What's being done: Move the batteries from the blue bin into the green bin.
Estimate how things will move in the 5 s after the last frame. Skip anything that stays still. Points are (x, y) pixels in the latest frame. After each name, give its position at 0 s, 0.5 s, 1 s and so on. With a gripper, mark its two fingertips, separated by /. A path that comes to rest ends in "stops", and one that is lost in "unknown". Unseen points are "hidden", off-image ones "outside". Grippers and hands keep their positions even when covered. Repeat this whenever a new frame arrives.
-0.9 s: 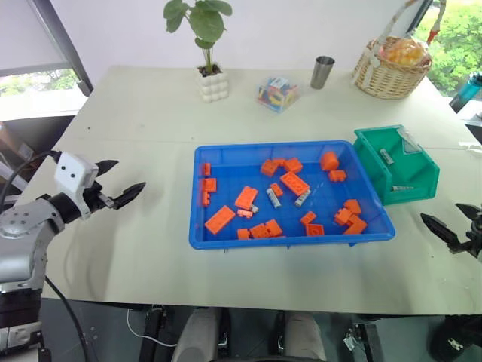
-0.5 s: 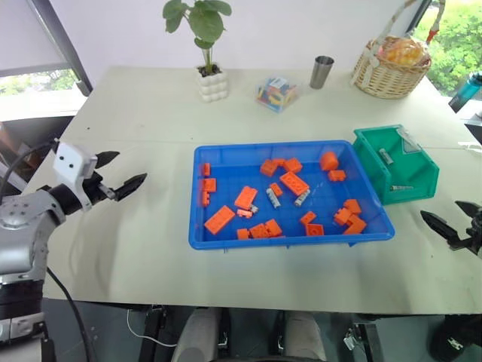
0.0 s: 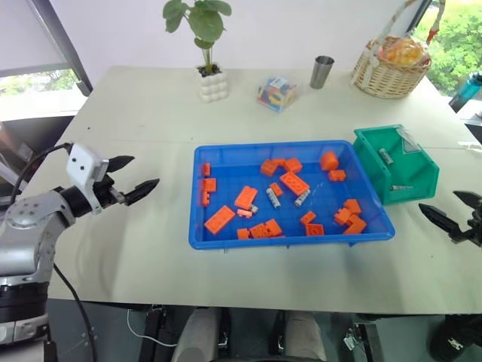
grey battery: (249, 205) (246, 205) (242, 206) (238, 206) (235, 207) (235, 207) (237, 206) (238, 206) (263, 197) (324, 175) (386, 152)
grey battery: (273, 198) (269, 197) (266, 197) (262, 197) (261, 198) (262, 197) (264, 197) hidden hidden hidden (267, 197)
grey battery: (303, 198) (298, 196) (294, 195) (291, 195) (289, 195) (291, 195) (293, 195) hidden hidden hidden (295, 195)
large orange brick: (246, 198) (242, 198) (238, 198) (234, 198) (230, 197) (223, 188) (216, 179) (214, 176) stops
small orange brick: (245, 213) (241, 213) (237, 214) (233, 215) (232, 215) (232, 215) (234, 214) (235, 214) stops
left gripper: (160, 179)/(135, 157) (194, 192)/(182, 157) (197, 208)/(185, 171) (196, 217)/(181, 179) (196, 208)/(178, 171) (200, 205)/(185, 169) (206, 205)/(193, 167) (208, 203)/(197, 165) (210, 202)/(201, 164) (219, 201)/(209, 162) (227, 199)/(217, 161)
right gripper: (418, 204)/(453, 192) (277, 184)/(282, 146) (263, 202)/(246, 172) (245, 205)/(224, 178) (238, 200)/(225, 186) (234, 196)/(231, 182) (236, 192)/(243, 174) (236, 203)/(246, 183) (260, 201)/(270, 185) (320, 178)/(331, 168) (380, 155)/(392, 150)

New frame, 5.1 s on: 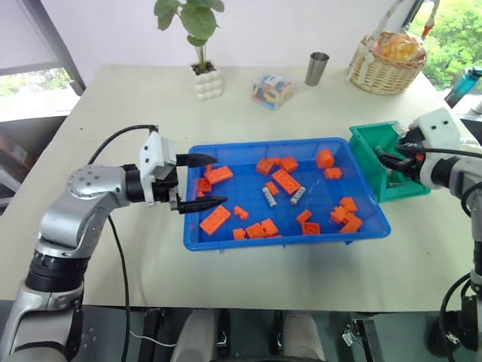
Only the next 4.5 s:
grey battery: (269, 197) (268, 197) (270, 197) (270, 197) (331, 142) (390, 176) hidden (398, 175) (398, 175) hidden
grey battery: (297, 195) (297, 195) (300, 196) hidden (300, 196) (300, 195) (300, 196) (300, 195) (300, 195) (384, 153)
right gripper: (377, 156)/(394, 149) (322, 167)/(344, 154) (266, 202)/(281, 189) (262, 206)/(275, 195) (326, 148)/(337, 142) (375, 157)/(401, 147) (304, 182)/(322, 166) (290, 204)/(307, 181) (290, 202)/(304, 185) (369, 158)/(390, 149)

